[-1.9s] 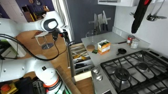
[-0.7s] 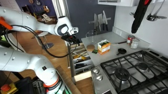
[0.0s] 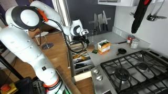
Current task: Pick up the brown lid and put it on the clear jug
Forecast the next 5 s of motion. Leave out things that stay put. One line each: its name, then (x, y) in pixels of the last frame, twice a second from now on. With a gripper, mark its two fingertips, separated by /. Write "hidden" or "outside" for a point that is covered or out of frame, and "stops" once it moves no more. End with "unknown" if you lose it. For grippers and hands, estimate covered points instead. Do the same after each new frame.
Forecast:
brown lid: (91, 48) (91, 48) (91, 48) (91, 48) (91, 48) (91, 48) (91, 48) (91, 48) (91, 49) (90, 50) (90, 51)
gripper: (88, 46)/(83, 45) (89, 46)/(84, 45) (91, 46)/(86, 45) (90, 46)/(85, 45) (91, 46)/(86, 46) (93, 46)/(88, 46) (93, 46)/(89, 47) (93, 46)/(89, 46) (92, 47)/(88, 47) (91, 48)/(86, 48) (91, 49)/(85, 49)

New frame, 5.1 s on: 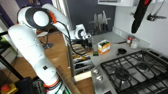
gripper: (91, 50)/(85, 49) (91, 49)/(86, 48) (93, 50)/(88, 48) (92, 53)/(89, 49) (89, 55)/(87, 49) (87, 56)/(87, 49) (88, 56)/(88, 49) (89, 55)/(89, 50) (88, 55)/(89, 51) (89, 53)/(89, 49) (91, 50)/(91, 46)

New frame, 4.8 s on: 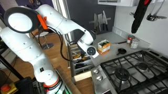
gripper: (90, 51)/(91, 46) (89, 51)/(90, 47) (88, 52)/(88, 48) (88, 52)/(88, 46) (85, 54)/(85, 48) (85, 54)/(86, 48) (86, 54)/(87, 48) (87, 52)/(88, 47) (86, 51)/(87, 47) (86, 50)/(87, 47) (89, 47)/(90, 45)

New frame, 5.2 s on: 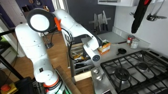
gripper: (90, 47)/(90, 45) (92, 46)/(92, 43) (92, 42)/(92, 40) (90, 38)/(90, 35) (88, 34)/(87, 31) (87, 32)/(86, 29) (86, 31)/(85, 28) (87, 30)/(86, 27) (89, 31)/(88, 28) (90, 31)/(89, 29) (91, 31)/(91, 28)

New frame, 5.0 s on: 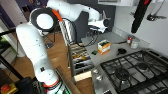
gripper: (91, 31)/(91, 28) (92, 31)/(91, 28) (90, 30)/(90, 28) (90, 31)/(89, 28) (90, 31)/(89, 29) (90, 32)/(89, 29) (90, 32)/(90, 29) (91, 33)/(89, 27) (92, 32)/(90, 26) (93, 29)/(90, 23) (91, 29)/(87, 23)

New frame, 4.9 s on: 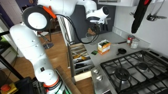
gripper: (92, 29)/(88, 23) (91, 28)/(86, 24) (93, 27)/(87, 24) (93, 28)/(87, 25) (93, 28)/(87, 26) (92, 29)/(87, 26) (92, 29)/(86, 26) (92, 29)/(86, 26) (92, 30)/(86, 27) (92, 28)/(86, 25) (91, 31)/(85, 28)

